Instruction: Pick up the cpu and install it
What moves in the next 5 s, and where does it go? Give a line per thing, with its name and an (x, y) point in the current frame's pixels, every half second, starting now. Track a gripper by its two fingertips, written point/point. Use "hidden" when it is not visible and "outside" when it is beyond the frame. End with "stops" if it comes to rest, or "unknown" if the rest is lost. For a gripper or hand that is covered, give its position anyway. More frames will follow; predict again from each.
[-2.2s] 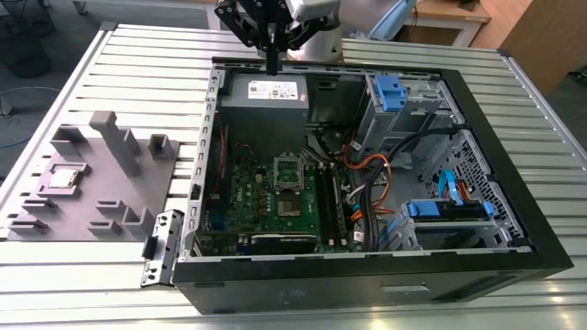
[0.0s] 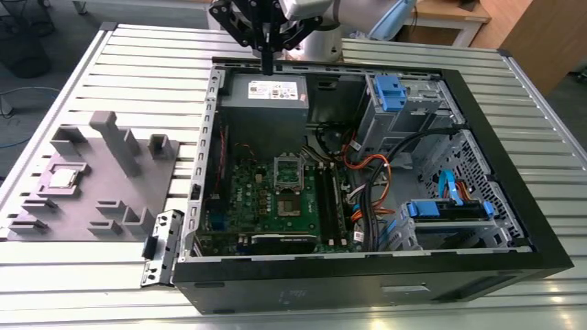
gripper: (269, 76)/(269, 76) (269, 76)/(268, 76) (268, 76)/(267, 76) (267, 76)/(266, 76) (266, 76)/(265, 76) (264, 76)/(264, 76) (263, 76)/(263, 76) (262, 76)/(261, 76) (260, 76)/(260, 76) stops

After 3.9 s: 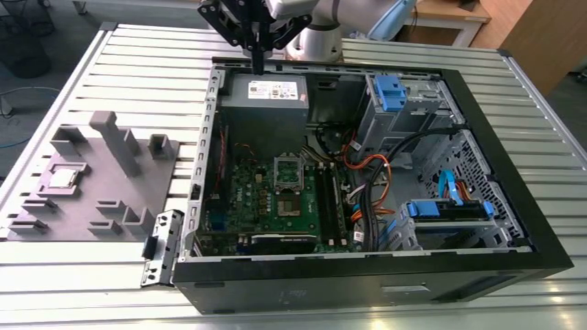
gripper: (261, 76)/(260, 76) (259, 76)/(259, 76) (257, 76)/(257, 76) (255, 76)/(255, 76) (253, 76)/(253, 76) (251, 76)/(250, 76) (248, 76)/(248, 76) (246, 76)/(246, 75) (243, 75)/(243, 75) (240, 75)/(240, 75) (236, 75)/(235, 75)

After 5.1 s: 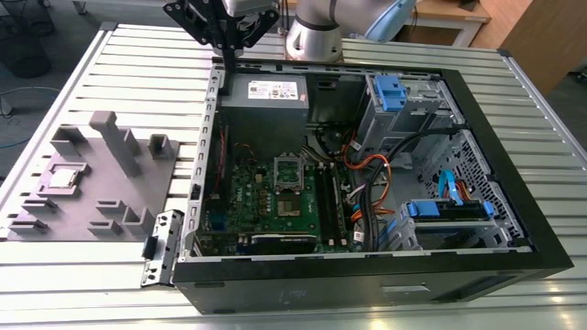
gripper: (235, 75)/(234, 75) (231, 75)/(230, 75) (227, 75)/(226, 75) (222, 75)/(222, 75) (218, 75)/(217, 75) (214, 75)/(214, 75) (210, 75)/(210, 75) (205, 74)/(204, 74) (199, 74)/(199, 74) (194, 74)/(194, 74) (189, 74)/(189, 74)

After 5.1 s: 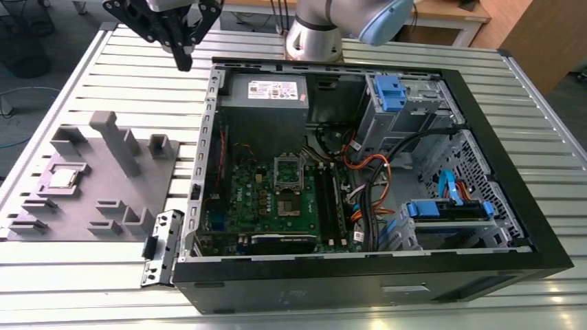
gripper: (188, 74)/(188, 74) (183, 74)/(183, 74) (179, 74)/(178, 74) (174, 74)/(174, 74) (169, 74)/(169, 73) (164, 73)/(164, 73) (160, 73)/(159, 73) (154, 73)/(154, 73) (147, 73)/(147, 73) (141, 73)/(140, 73) (136, 73)/(136, 73)

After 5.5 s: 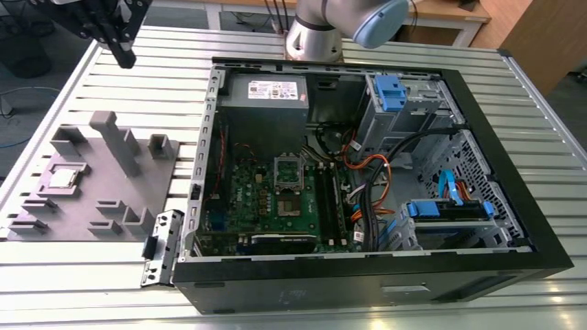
gripper: (131, 73)/(131, 73) (126, 72)/(126, 72) (121, 72)/(121, 72) (115, 72)/(114, 72) (109, 72)/(108, 72) (103, 72)/(103, 72) (98, 72)/(98, 72) (94, 72)/(94, 72) (89, 72)/(89, 72) (83, 72)/(82, 72) (78, 73)/(77, 73)

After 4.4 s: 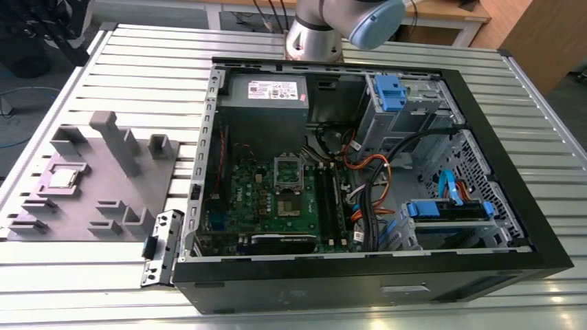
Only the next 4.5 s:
gripper: (84, 72)/(84, 72) (78, 72)/(78, 72) (77, 74)/(77, 74) (77, 74)/(77, 74) (72, 75)/(72, 75) (70, 75)/(69, 75) (70, 76)/(70, 76) (70, 77)/(70, 77) stops

